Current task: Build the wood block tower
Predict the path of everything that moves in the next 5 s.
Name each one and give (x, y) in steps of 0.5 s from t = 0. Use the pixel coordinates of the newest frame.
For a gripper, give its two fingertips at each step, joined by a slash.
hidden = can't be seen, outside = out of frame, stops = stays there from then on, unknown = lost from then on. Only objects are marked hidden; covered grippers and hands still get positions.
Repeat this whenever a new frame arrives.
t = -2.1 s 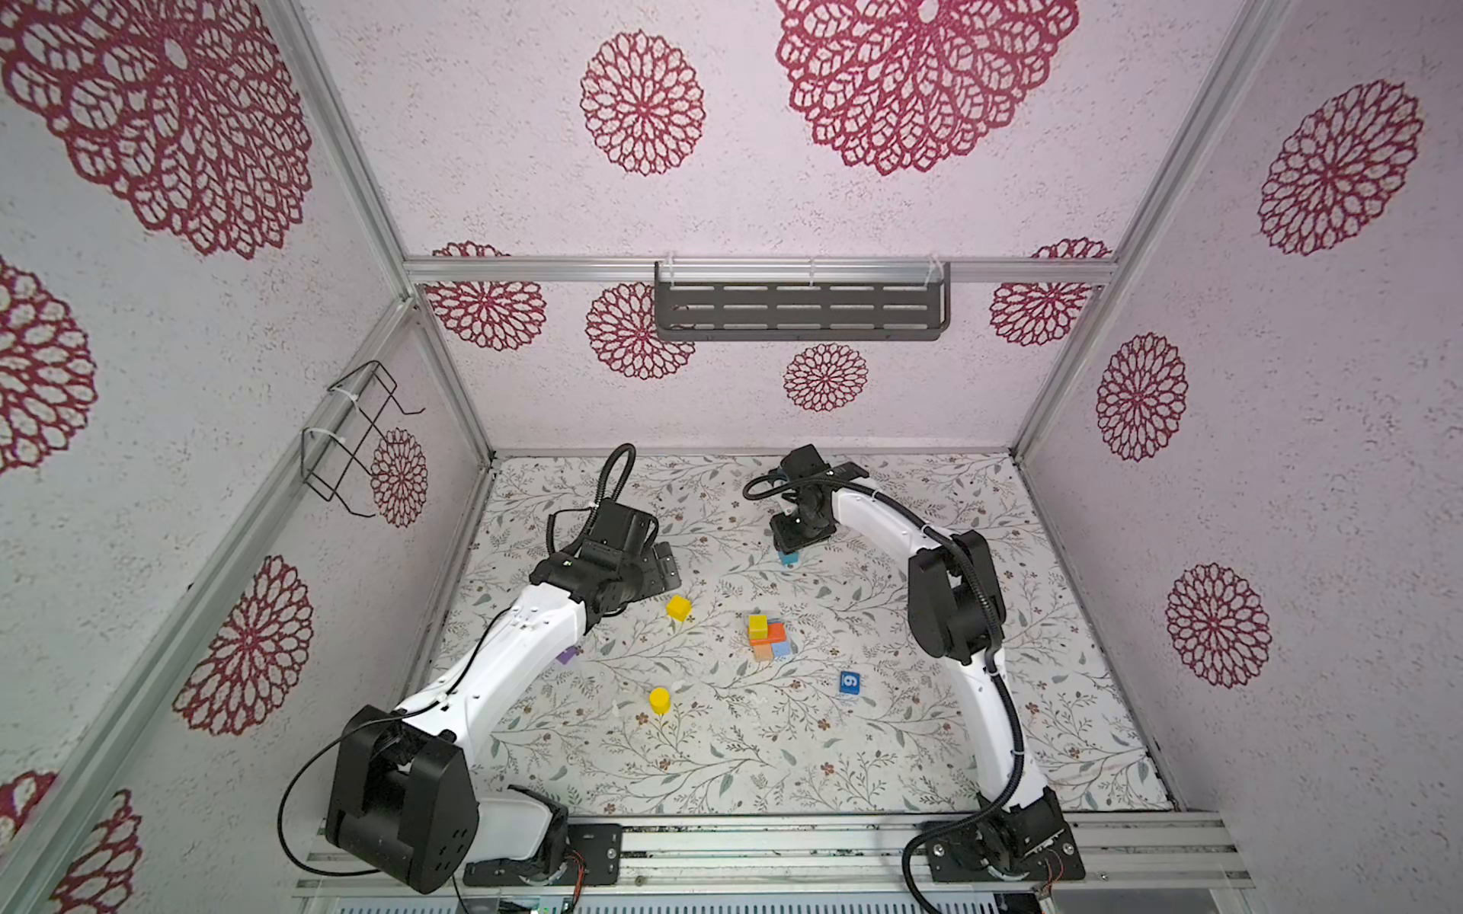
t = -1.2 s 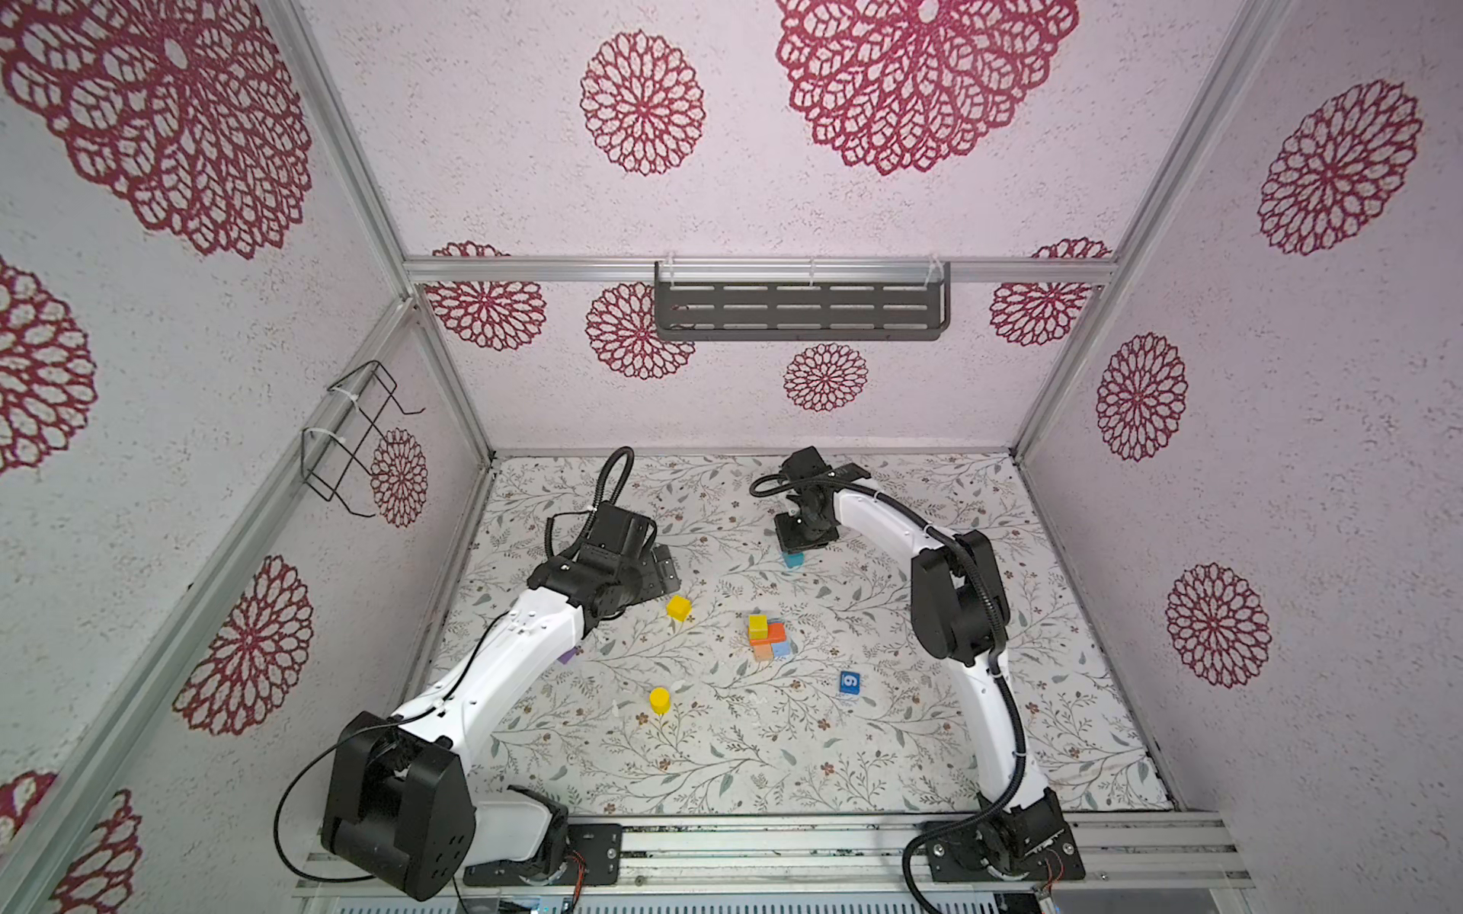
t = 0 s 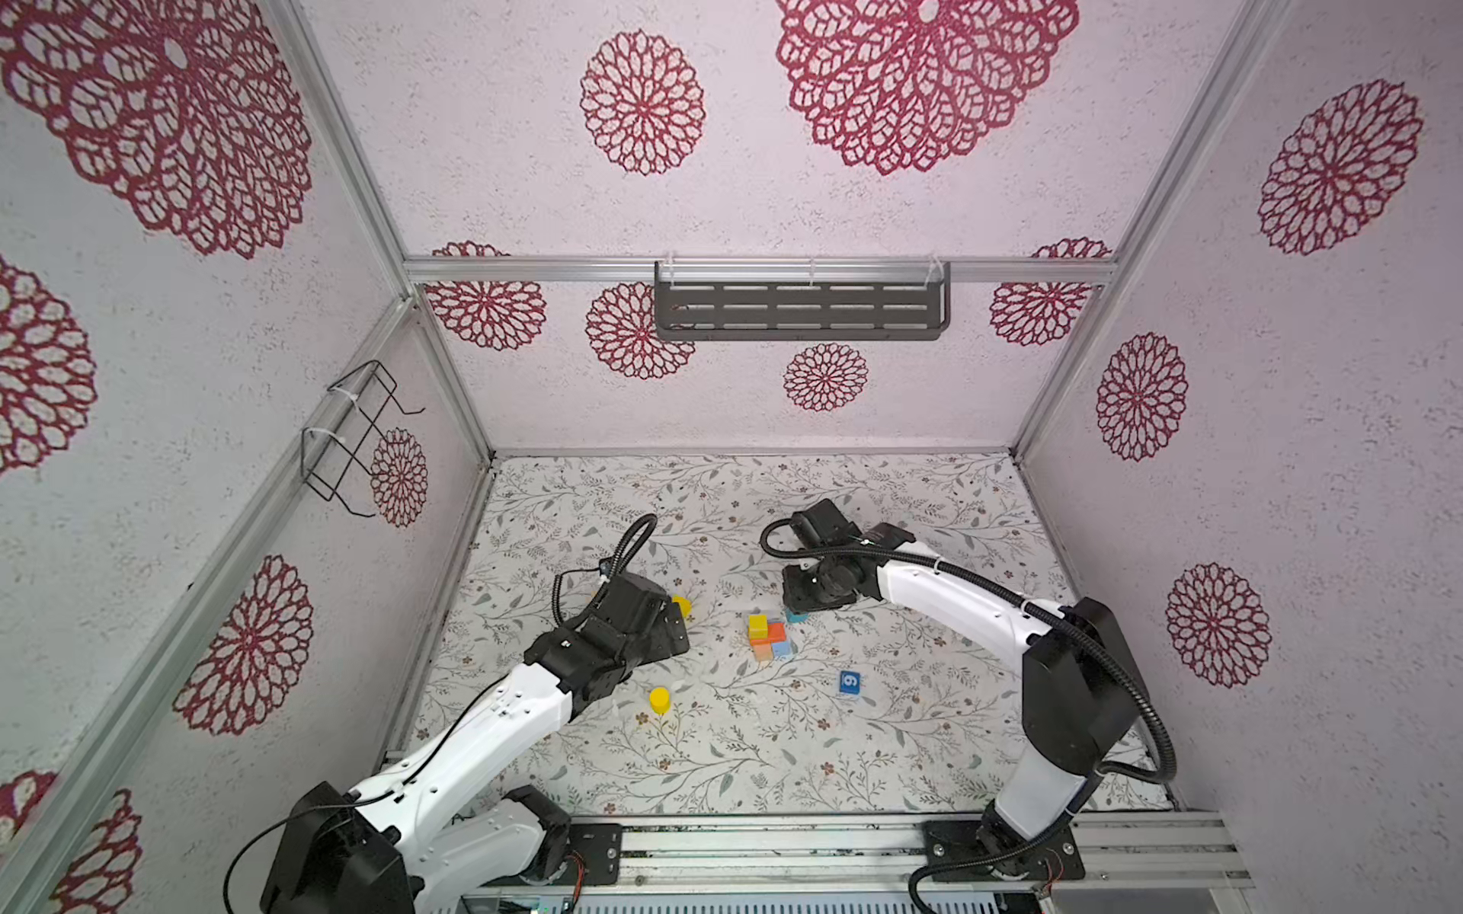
robot's left gripper: (623, 637)/(680, 622) (619, 647)/(677, 631) (617, 649)/(675, 632) (614, 652)/(672, 636) (614, 654)/(672, 638) (613, 656)/(671, 639) (612, 656)/(670, 640) (612, 656)/(670, 640) (612, 657)/(670, 641) (627, 654)/(668, 643) (679, 634)/(680, 634)

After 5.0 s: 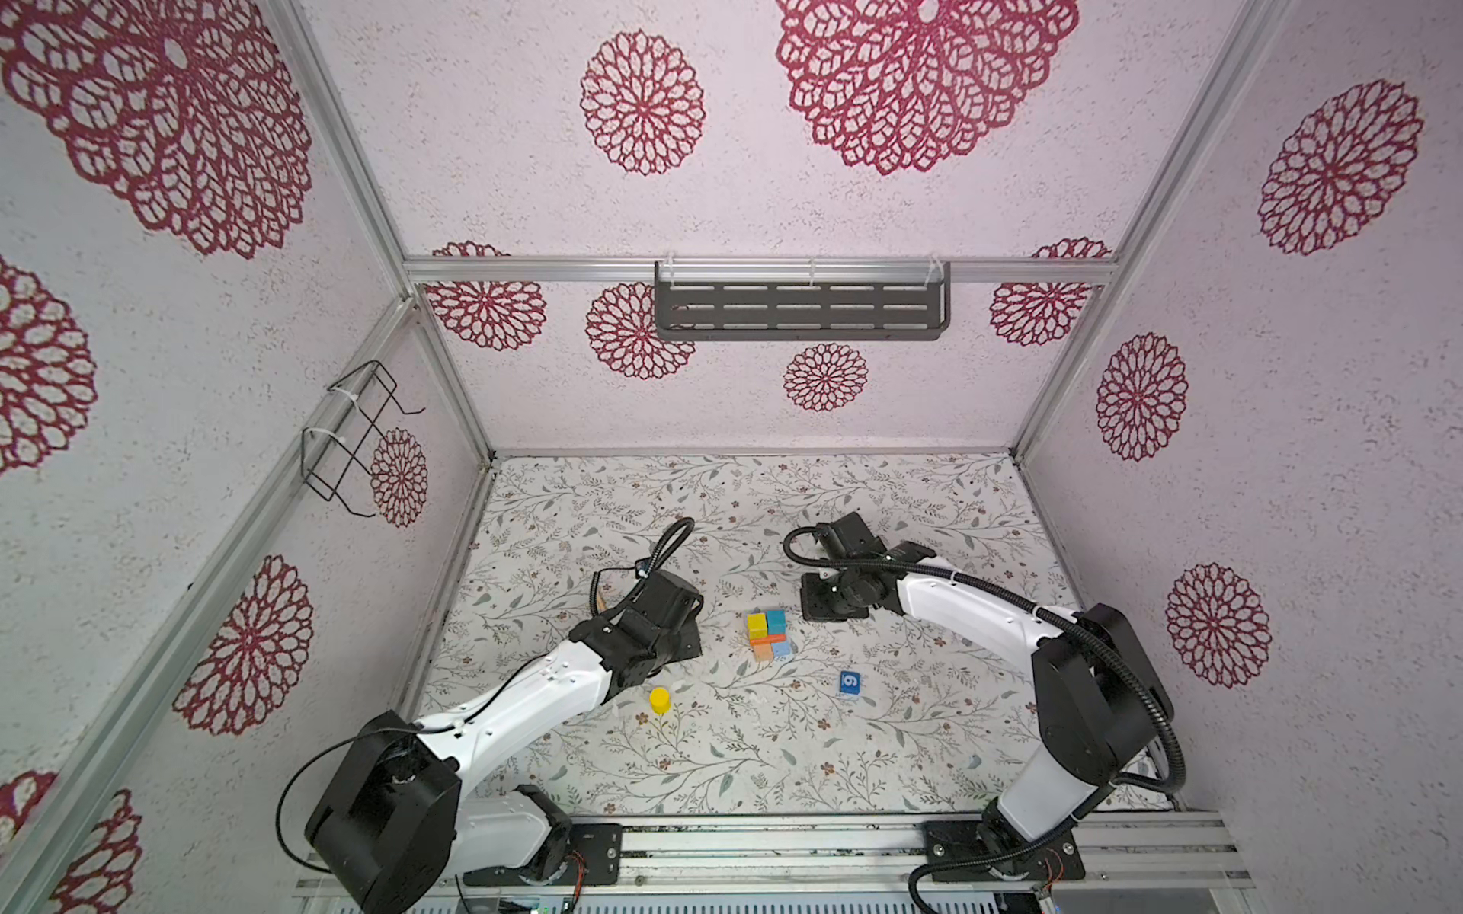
robot's left gripper: (681, 633)/(682, 633) (713, 634)/(715, 634) (734, 628)/(735, 627) (741, 628)/(742, 628) (749, 626)/(750, 626) (747, 626)/(749, 626) (746, 626)/(747, 626) (741, 625)/(742, 625) (694, 618)/(742, 613) (646, 611)/(705, 607) (646, 612)/(698, 614)
robot's right gripper: (802, 609)/(806, 609) (795, 610)/(799, 610) (789, 613)/(793, 613) (782, 611)/(786, 611) (787, 618)/(791, 618) (786, 621)/(790, 621) (785, 624)/(790, 625) (788, 625)/(796, 626) (810, 615)/(824, 615) (841, 615)/(879, 611) (848, 615)/(888, 610)

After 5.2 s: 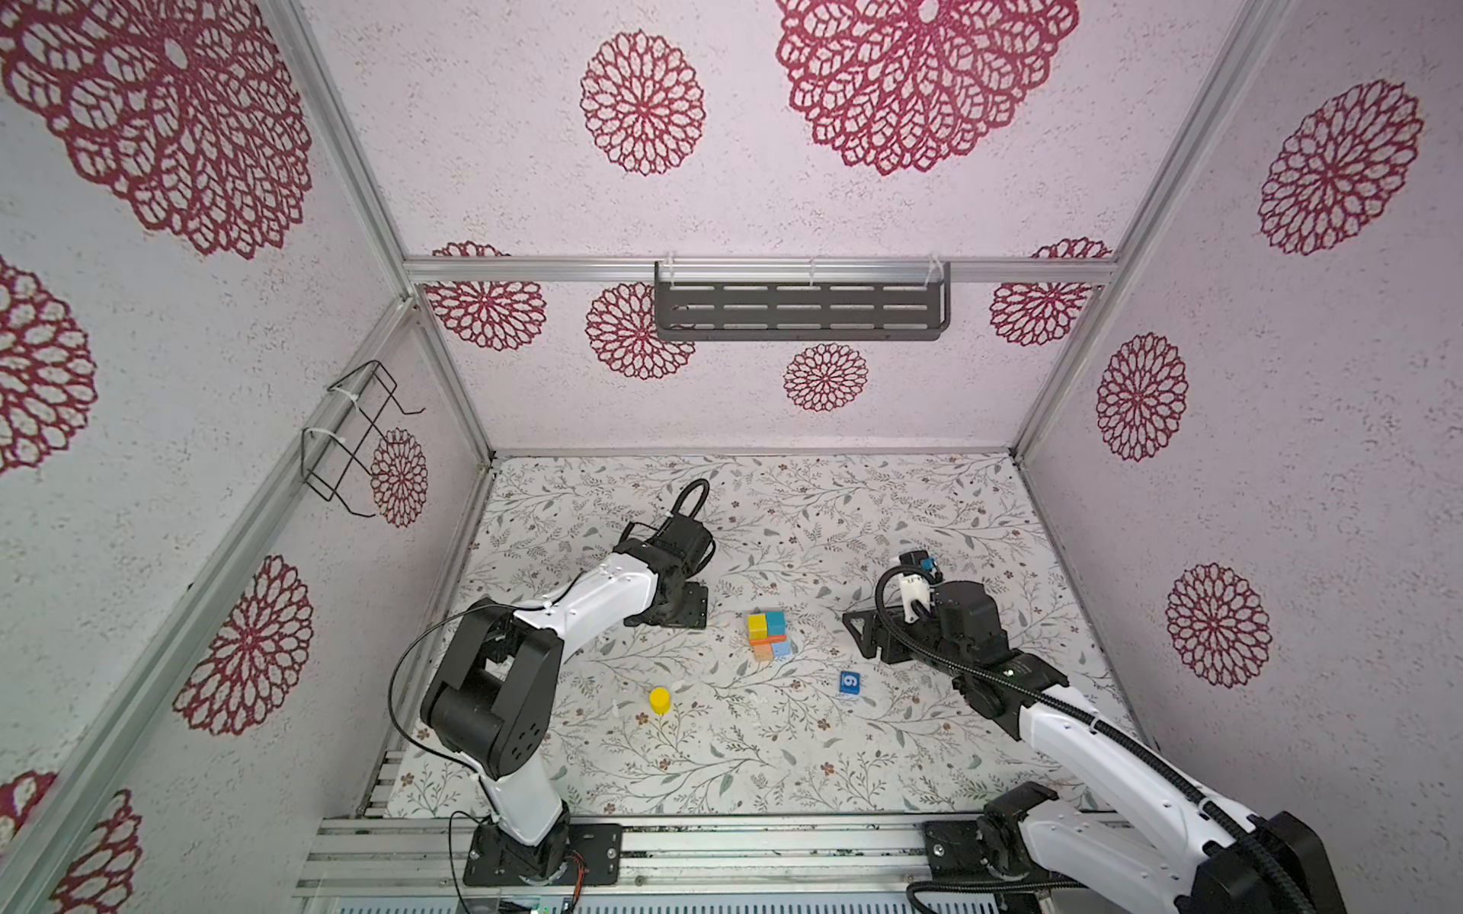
yellow block: hidden hidden hidden (678, 608) (681, 605) (691, 599) (715, 596) (741, 603) (752, 610) stops
robot's left gripper: (646, 615)/(693, 617) (649, 613)/(689, 613) (657, 607)/(690, 607) (665, 602)/(687, 602) (667, 603)/(685, 603) (673, 592)/(692, 591) (706, 589)/(728, 589) (729, 596)/(751, 595) (741, 604)/(763, 603) (751, 610)/(772, 608) (755, 604)/(776, 602)
robot's right gripper: (844, 618)/(883, 613) (839, 622)/(878, 616) (838, 620)/(876, 614) (838, 621)/(875, 615) (838, 621)/(875, 615) (842, 618)/(881, 613) (852, 619)/(894, 617) (879, 616)/(925, 623) stops

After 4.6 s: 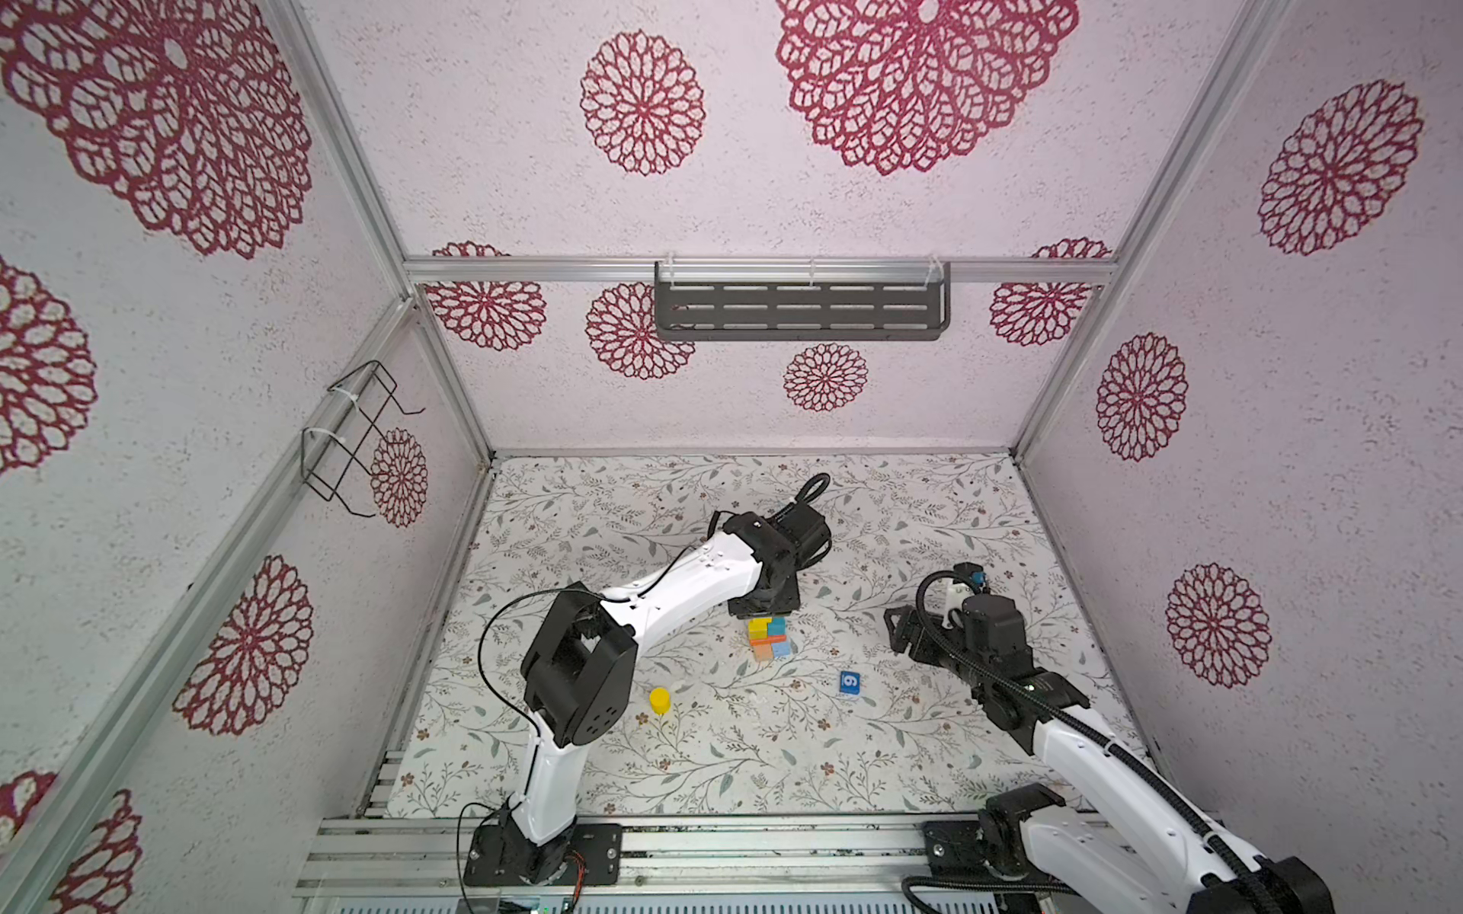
robot's left gripper: (752, 608)/(773, 607) (755, 605)/(776, 603) (757, 609)/(778, 607) (757, 610)/(778, 608) (750, 612)/(786, 609) (726, 596)/(784, 592) (680, 611)/(742, 605) (639, 629)/(700, 617) (620, 653)/(678, 638) (614, 663)/(671, 647) (605, 668)/(660, 649)
robot's right gripper: (887, 614)/(932, 625) (886, 613)/(931, 624) (887, 613)/(931, 624) (887, 613)/(932, 624) (887, 615)/(932, 626) (889, 625)/(932, 636) (889, 652)/(923, 659) (870, 674)/(907, 681) (847, 673)/(887, 679) (837, 675)/(874, 680) (834, 674)/(864, 680)

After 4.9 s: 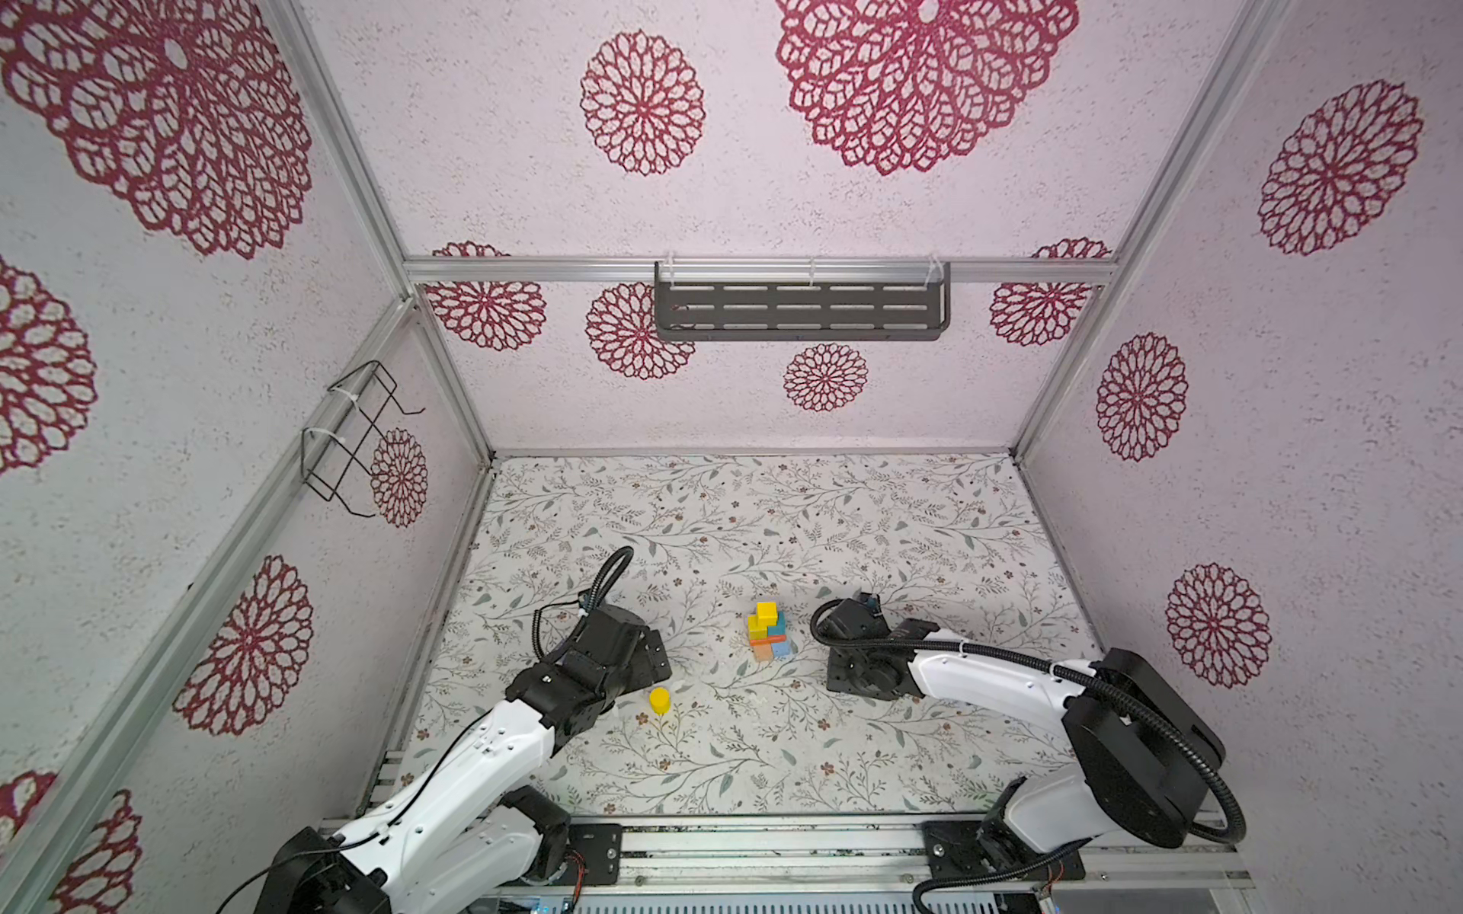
robot's right gripper: (834, 674)/(865, 679) (832, 679)/(856, 683) (828, 671)/(847, 673) (805, 625)/(824, 626) (783, 606)/(802, 605) (771, 603)/(789, 602) (760, 599)/(778, 598) stops

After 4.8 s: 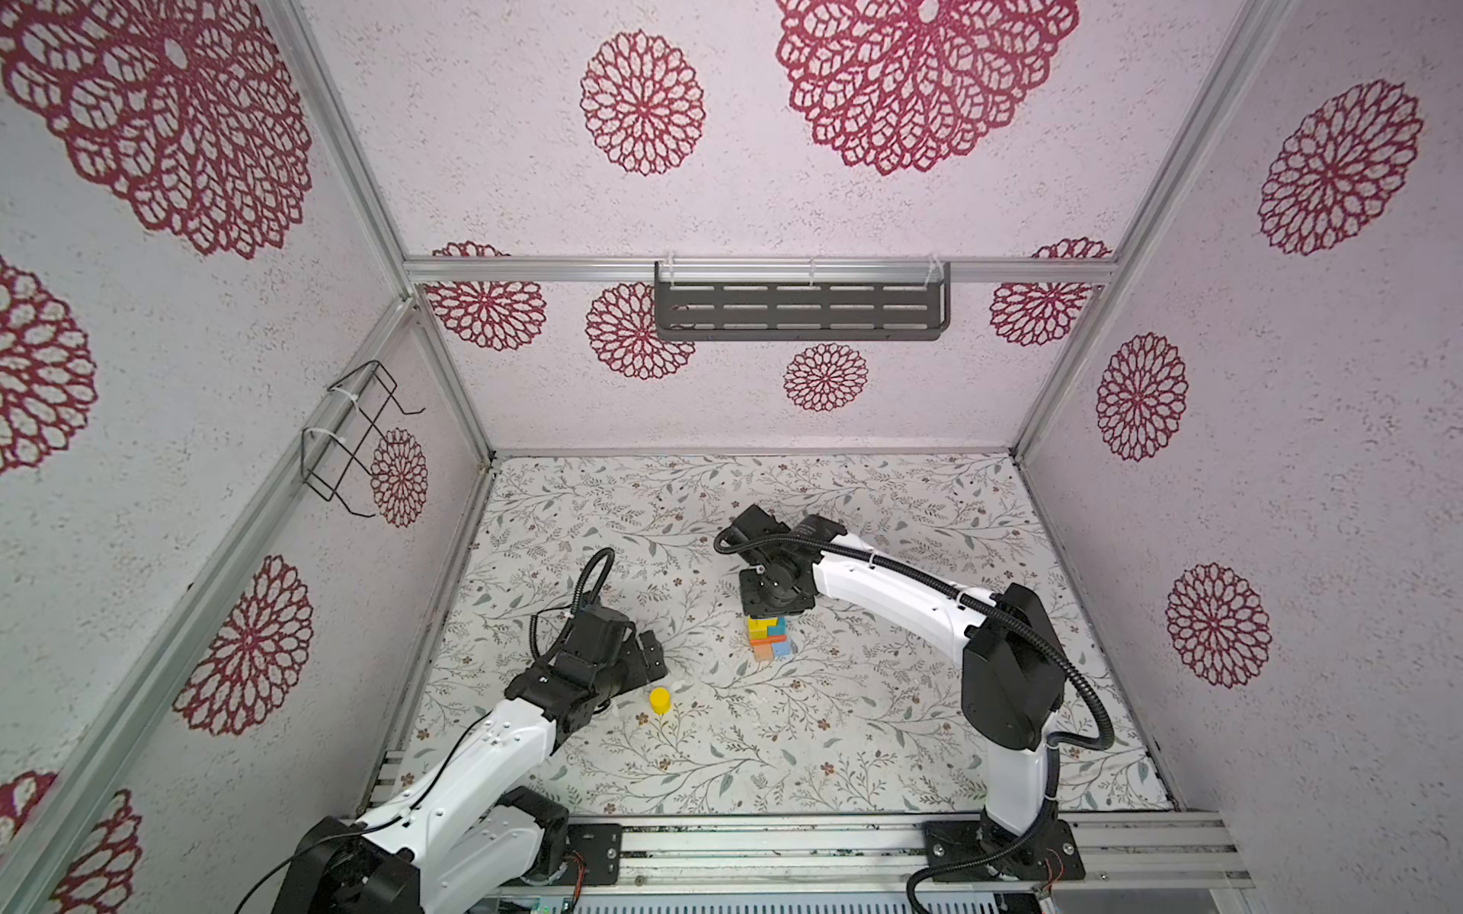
robot's left gripper: (609, 670)/(661, 650) (609, 672)/(661, 651) (607, 667)/(660, 645) (588, 649)/(640, 628) (559, 660)/(597, 641) (541, 672)/(588, 643) (538, 686)/(580, 657) (537, 682)/(573, 655) (541, 670)/(575, 644) (546, 663)/(575, 640) (550, 661)/(573, 643)
robot's right gripper: (755, 606)/(776, 604) (752, 606)/(780, 603) (766, 592)/(796, 589) (806, 596)/(840, 592) (828, 608)/(866, 605) (838, 615)/(892, 613) stops

